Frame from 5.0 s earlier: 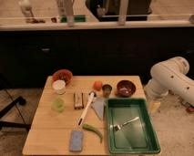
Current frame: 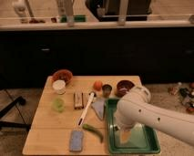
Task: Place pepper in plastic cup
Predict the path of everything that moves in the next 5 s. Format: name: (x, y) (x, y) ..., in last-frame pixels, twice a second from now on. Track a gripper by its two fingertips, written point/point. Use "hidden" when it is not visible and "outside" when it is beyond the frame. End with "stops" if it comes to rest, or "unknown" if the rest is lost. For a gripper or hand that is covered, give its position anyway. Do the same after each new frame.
robot's right gripper: (122, 140)/(114, 115) (117, 143)/(109, 117) (110, 144)/(104, 118) (106, 144)/(100, 119) (101, 145)/(95, 120) (98, 146)/(93, 122) (97, 147)/(92, 123) (97, 147)/(93, 124) (98, 148)/(94, 125) (99, 148)/(95, 125) (101, 149)/(97, 126)

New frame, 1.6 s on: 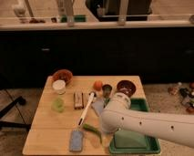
robot's right gripper: (104, 145)/(98, 119) (101, 145)/(95, 121) (98, 146)/(93, 122) (97, 147)/(92, 123) (97, 147)/(93, 124) (98, 148)/(94, 125) (99, 148)/(95, 125) (101, 149)/(97, 126) (103, 149)/(99, 129) (104, 149)/(100, 130) (103, 144)/(101, 136)

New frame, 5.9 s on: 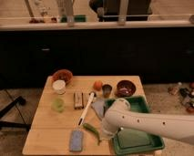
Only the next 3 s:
robot's right gripper: (102, 148)/(99, 127) (99, 145)/(100, 122) (94, 141)/(98, 120) (89, 141)/(97, 122) (88, 141)/(94, 127) (91, 135)/(92, 131) (91, 134)/(92, 133)

